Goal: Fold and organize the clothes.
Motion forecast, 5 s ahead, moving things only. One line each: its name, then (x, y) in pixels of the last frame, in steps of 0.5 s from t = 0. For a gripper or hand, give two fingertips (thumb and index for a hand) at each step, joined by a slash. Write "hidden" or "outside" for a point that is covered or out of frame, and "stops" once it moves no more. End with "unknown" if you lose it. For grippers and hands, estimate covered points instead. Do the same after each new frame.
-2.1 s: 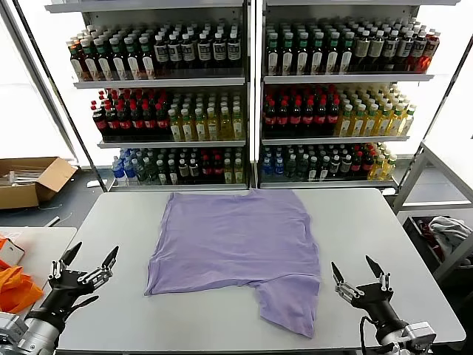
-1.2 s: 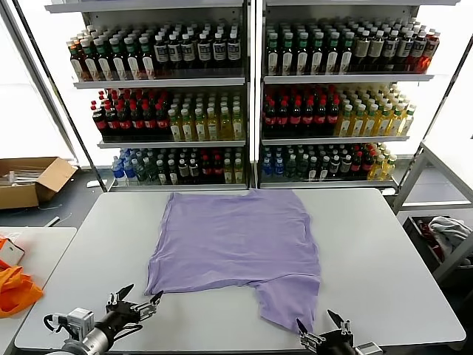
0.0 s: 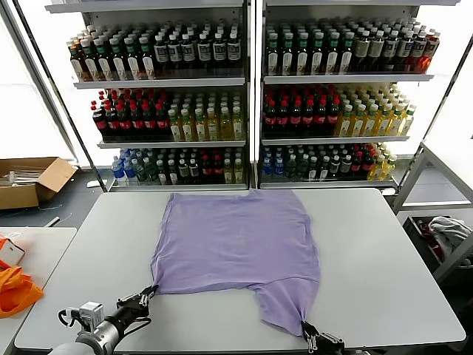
purple t-shirt: (239, 248) (239, 253) (238, 257) (238, 249) (236, 237) (235, 234) (235, 234) (235, 234) (235, 239) (234, 250) (234, 262)
robot's left gripper: (157, 286)/(158, 286) (149, 294)/(151, 294) (148, 292)/(150, 292) (151, 259)/(153, 259) (156, 239)/(158, 239) (153, 241)/(158, 241) (142, 248)/(162, 247) (146, 257)/(169, 256) (155, 263)/(163, 263) (149, 275)/(151, 275) (147, 295)/(148, 295)
robot's right gripper: (303, 325)/(301, 325) (309, 339)/(306, 340) (306, 318)/(304, 319) (299, 268)/(298, 268) (291, 234)/(289, 234) (294, 228)/(286, 228) (314, 242)/(290, 244) (312, 262)/(294, 263) (308, 265)/(305, 266) (312, 275)/(310, 276) (314, 303)/(312, 304)

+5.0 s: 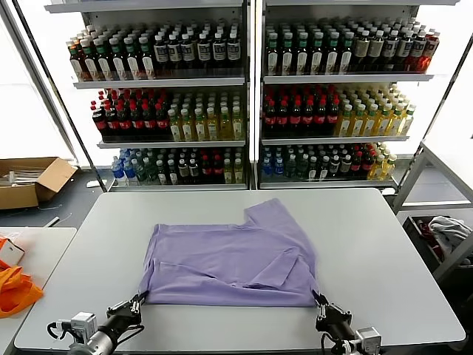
purple t-shirt: (234, 262) (234, 278) (234, 278) (234, 278) (234, 278) (234, 278) (234, 278) (234, 278) (234, 282) (234, 294) (235, 297)
human hand: outside outside outside outside (459, 203)/(463, 204) (461, 214)/(464, 215) outside outside outside outside outside
robot's left gripper: (147, 295)/(148, 295) (138, 307)/(146, 308) (123, 278)/(149, 284) (138, 250)/(163, 256) (147, 235)/(169, 239) (152, 236)/(168, 238) (163, 241)/(166, 242) (161, 235)/(162, 235) (160, 238)/(161, 239) (160, 266)/(161, 267) (154, 281)/(155, 282)
robot's right gripper: (314, 303)/(312, 304) (322, 305)/(312, 307) (325, 253)/(300, 259) (302, 225)/(279, 229) (289, 215)/(267, 218) (280, 215)/(268, 217) (275, 216)/(274, 216) (277, 204)/(276, 204) (286, 220)/(284, 220) (304, 259)/(302, 260) (311, 292)/(309, 293)

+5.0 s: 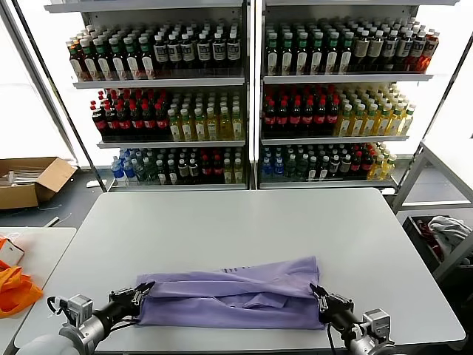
purple t-shirt: (235, 297) (236, 299) (236, 299) (236, 299) (200, 294) (156, 288) (165, 288) (173, 288) (179, 290) stops
robot's left gripper: (154, 281)/(155, 282) (139, 278)/(153, 282) (128, 286)/(158, 286) (137, 299)/(152, 296) (138, 296)/(140, 295) (61, 265)/(64, 264) (95, 239)/(97, 239) (171, 258)/(173, 258) (192, 267)/(194, 267) (189, 267)/(203, 268) (138, 254)/(167, 254)
robot's right gripper: (311, 292)/(309, 293) (320, 285)/(306, 288) (356, 267)/(325, 272) (369, 265)/(336, 269) (373, 261)/(340, 264) (376, 260)/(342, 263) (375, 264)/(341, 266) (377, 268)/(343, 269) (372, 269)/(339, 271) (371, 269)/(337, 271) (368, 268)/(334, 270)

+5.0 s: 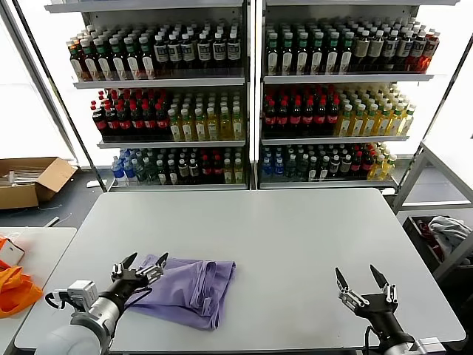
purple t-shirt: (180, 291) (180, 291) (180, 290) (177, 288) (120, 273) (80, 261) (138, 267) (190, 267) (199, 267) stops
human hand: outside outside outside (455, 243)/(462, 240) (425, 233)/(433, 228) outside outside outside outside outside outside
robot's left gripper: (138, 254)/(167, 254) (124, 273)/(152, 271) (142, 280)/(155, 279) (137, 273)/(139, 273) (48, 249)/(50, 248) (43, 226)/(46, 226) (172, 254)/(174, 254) (241, 254)/(252, 255) (220, 230)/(246, 233) (174, 218)/(203, 220) (163, 223)/(192, 224)
robot's right gripper: (368, 268)/(334, 270) (367, 267)/(334, 269) (368, 269)/(335, 271) (371, 271)/(337, 273) (368, 270)/(335, 271) (373, 270)/(340, 271) (380, 274)/(346, 273) (372, 278)/(339, 277) (316, 269)/(288, 268) (256, 269)/(230, 272) (239, 272)/(227, 273)

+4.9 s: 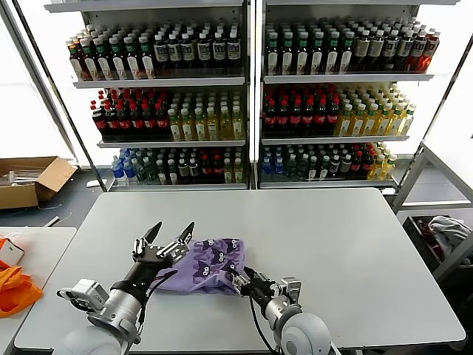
purple t-shirt: (200, 267) (204, 268) (235, 267) (239, 266) stops
robot's left gripper: (163, 222)/(193, 223) (161, 223)/(191, 222) (167, 225)/(195, 223) (168, 227)/(196, 224) (164, 229)/(192, 226) (165, 229)/(193, 226) (164, 232)/(192, 228) stops
robot's right gripper: (242, 271)/(226, 272) (239, 276)/(237, 276) (271, 272)/(269, 272) (297, 246)/(279, 252) (289, 253)/(263, 267) (296, 267)/(271, 286) (278, 237)/(249, 251) (243, 240)/(216, 248) (241, 252)/(216, 261) (252, 240)/(225, 249) (254, 251)/(227, 260)

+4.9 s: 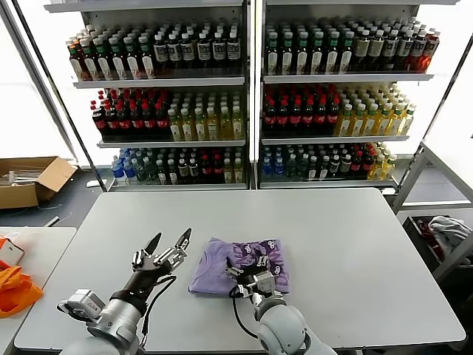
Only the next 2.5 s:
robot's left gripper: (163, 233)/(191, 229) (152, 231)/(180, 228) (135, 228)/(166, 227) (121, 227)/(154, 228) (114, 231)/(148, 234) (110, 233)/(144, 236)
robot's right gripper: (253, 251)/(226, 261) (275, 234)/(246, 241) (329, 239)/(297, 242) (354, 253)/(320, 255) (352, 261)/(317, 264) (352, 265)/(317, 268)

